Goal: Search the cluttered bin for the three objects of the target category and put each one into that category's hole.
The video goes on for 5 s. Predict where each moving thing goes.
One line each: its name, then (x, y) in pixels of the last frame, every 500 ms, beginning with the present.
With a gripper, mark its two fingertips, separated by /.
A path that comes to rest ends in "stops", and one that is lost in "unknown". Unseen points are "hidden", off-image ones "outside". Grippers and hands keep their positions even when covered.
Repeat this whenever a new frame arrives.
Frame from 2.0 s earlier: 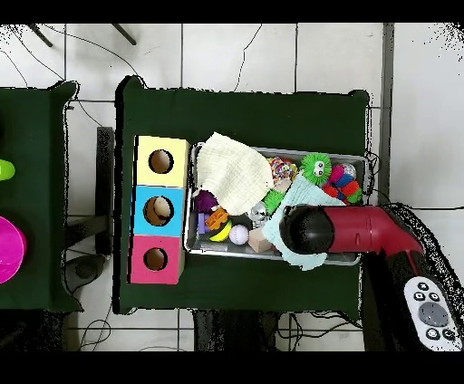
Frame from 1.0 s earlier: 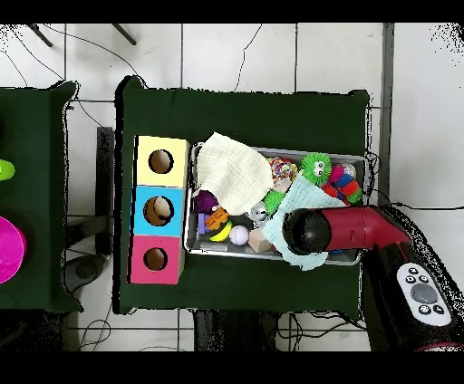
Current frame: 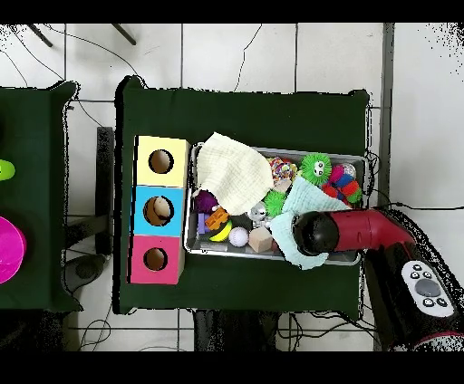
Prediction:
light blue cloth: (308, 224) (309, 224) (305, 223) (290, 219) (262, 213) (228, 209) (213, 208) stops
gripper: (303, 223)/(316, 224) (307, 226)/(307, 226) (306, 223)/(306, 223) (290, 214)/(290, 214) (257, 208)/(257, 208) (229, 206)/(229, 206) (208, 207)/(208, 207) (188, 205)/(193, 206) (182, 206)/(197, 208) (192, 212)/(207, 214) (225, 222)/(240, 226)

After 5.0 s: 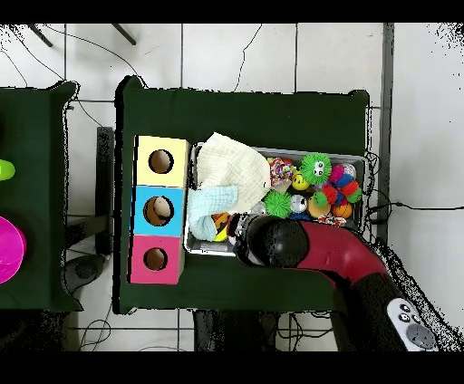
gripper: (237, 222)/(252, 227) (257, 225)/(271, 228) (275, 239)/(289, 240) (296, 232)/(310, 234) (307, 224)/(321, 225) (313, 204)/(327, 205) (322, 197)/(335, 197) (317, 209)/(331, 212) (311, 207)/(326, 211) (308, 206)/(323, 209) (293, 203)/(307, 205)

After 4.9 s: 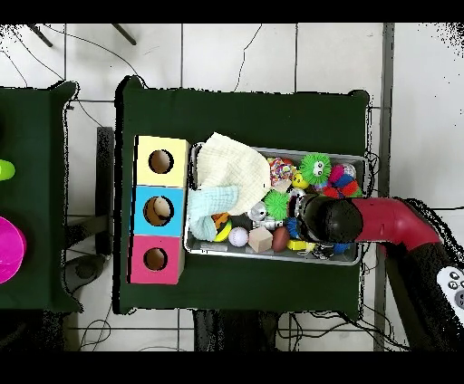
yellow toy animal: (312, 244) hidden hidden hidden hidden hidden hidden hidden (314, 235) (313, 235) (309, 231)
gripper: (297, 203)/(311, 205) (282, 207)/(296, 209) (280, 219)/(293, 221) (285, 232)/(299, 234) (297, 243)/(311, 244) (306, 254)/(319, 254) (306, 252)/(319, 252) (305, 248)/(318, 249) (312, 245)/(312, 245) (312, 245)/(312, 245) (303, 245)/(303, 245)

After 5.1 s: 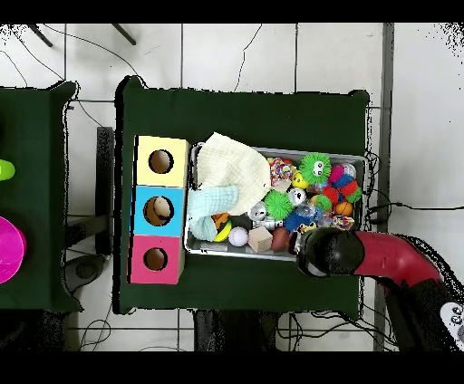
yellow toy animal: (308, 230) (298, 224) (269, 230) (215, 238) (184, 251) (171, 252) (157, 259) (155, 266) (164, 280) stops
gripper: (302, 244)/(302, 244) (291, 236)/(291, 236) (262, 243)/(262, 243) (211, 250)/(211, 250) (175, 265)/(175, 265) (159, 263)/(159, 263) (147, 271)/(147, 271) (152, 286)/(152, 286) (158, 296)/(158, 296) (160, 296)/(160, 296) (156, 311)/(156, 311)

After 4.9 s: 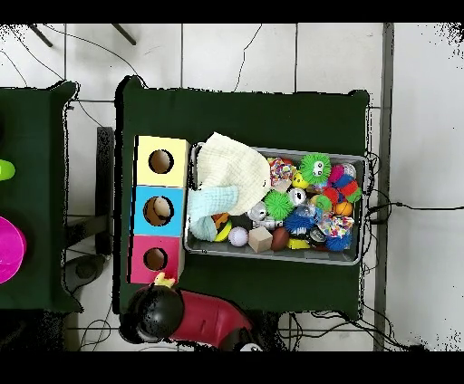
yellow toy animal: (164, 283) hidden hidden (168, 253) (172, 241) (164, 242) (151, 244) (141, 256) (141, 269) (143, 271) (146, 269)
gripper: (157, 306)/(157, 306) (150, 315)/(150, 315) (147, 295)/(147, 295) (162, 261)/(162, 261) (164, 250)/(164, 250) (151, 249)/(151, 249) (143, 253)/(143, 253) (133, 266)/(133, 266) (134, 280)/(134, 280) (142, 287)/(142, 287) (146, 284)/(146, 284)

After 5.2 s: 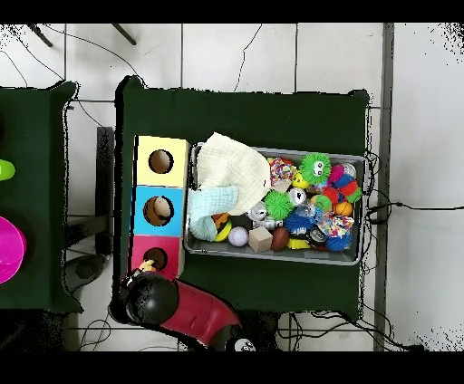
yellow toy animal: (147, 268) (151, 262) (151, 259) (151, 259) (152, 260) (153, 260) (155, 257) (156, 256) hidden hidden hidden
gripper: (146, 283)/(146, 283) (145, 274)/(145, 274) (144, 271)/(144, 271) (145, 271)/(145, 271) (145, 272)/(145, 272) (146, 272)/(146, 272) (150, 269)/(150, 269) (155, 264)/(157, 266) (150, 263)/(162, 271) stops

